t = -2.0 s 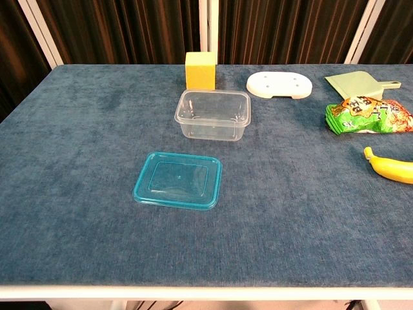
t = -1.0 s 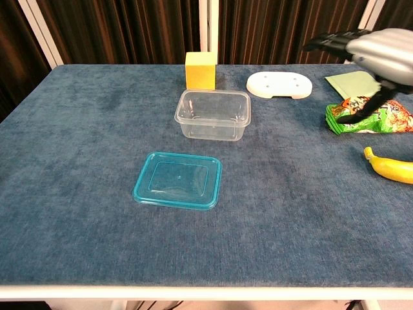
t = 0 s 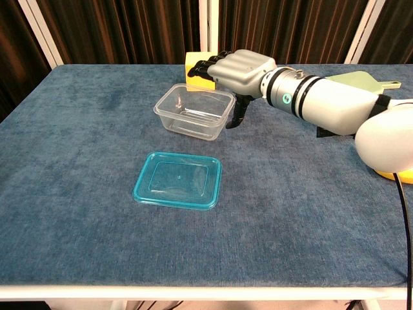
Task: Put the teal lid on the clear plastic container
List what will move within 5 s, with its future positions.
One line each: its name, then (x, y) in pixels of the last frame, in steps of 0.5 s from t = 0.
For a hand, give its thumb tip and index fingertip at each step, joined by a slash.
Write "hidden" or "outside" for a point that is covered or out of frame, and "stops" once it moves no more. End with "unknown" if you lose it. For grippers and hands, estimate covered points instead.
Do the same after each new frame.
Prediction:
teal plastic lid: (178, 181) (178, 181) (178, 181) (178, 181) (178, 181) (178, 181) (179, 179) (171, 128) (188, 92) (203, 94) (202, 101)
left robot hand: outside (0, 132)/(54, 74) (96, 176)/(162, 108) (150, 213)/(201, 156) (153, 207)/(195, 152) (153, 209)/(193, 154) (152, 207)/(194, 153) (137, 155)/(188, 102) (153, 112)/(205, 72) (172, 110)/(222, 78) (174, 115)/(222, 88)
right robot hand: (226, 127)/(188, 76) (309, 81)/(274, 1) outside outside outside outside outside outside outside outside outside

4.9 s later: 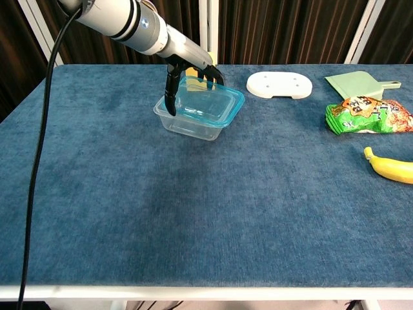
teal plastic lid: (203, 101) (197, 99) (194, 102) (193, 103) (192, 103) (192, 103) (190, 101) (191, 104) stops
left robot hand: (175, 116)/(223, 88) (170, 113)/(217, 87) (166, 117)/(210, 90) (166, 117)/(209, 88) (172, 108)/(214, 76) (156, 118)/(196, 85) (152, 128)/(190, 94) (137, 137)/(183, 99) (129, 148)/(176, 108) (137, 148)/(186, 106) (160, 156)/(211, 114)

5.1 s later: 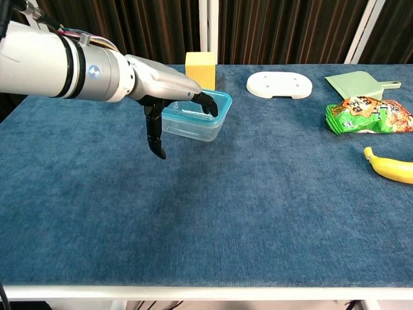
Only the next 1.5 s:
left robot hand: (165, 159)/(216, 117) (161, 163)/(211, 121) (145, 149)/(189, 102) (92, 92)/(117, 35)

